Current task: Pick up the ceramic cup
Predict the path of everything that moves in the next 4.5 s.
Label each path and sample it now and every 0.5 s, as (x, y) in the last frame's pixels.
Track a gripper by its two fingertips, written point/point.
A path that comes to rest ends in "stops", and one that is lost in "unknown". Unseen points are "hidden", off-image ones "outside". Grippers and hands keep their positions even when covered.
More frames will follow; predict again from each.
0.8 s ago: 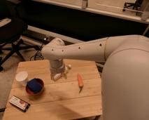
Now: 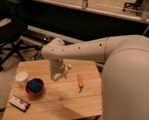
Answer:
robot's right gripper: (51, 79)/(66, 77) (51, 79)/(66, 77) (51, 79)/(66, 77) (52, 72)/(66, 71) (37, 60)/(52, 57) (17, 61)/(31, 55) (16, 64)/(29, 57) (20, 69)/(33, 62) (23, 75)/(34, 68) (21, 78)/(32, 70)

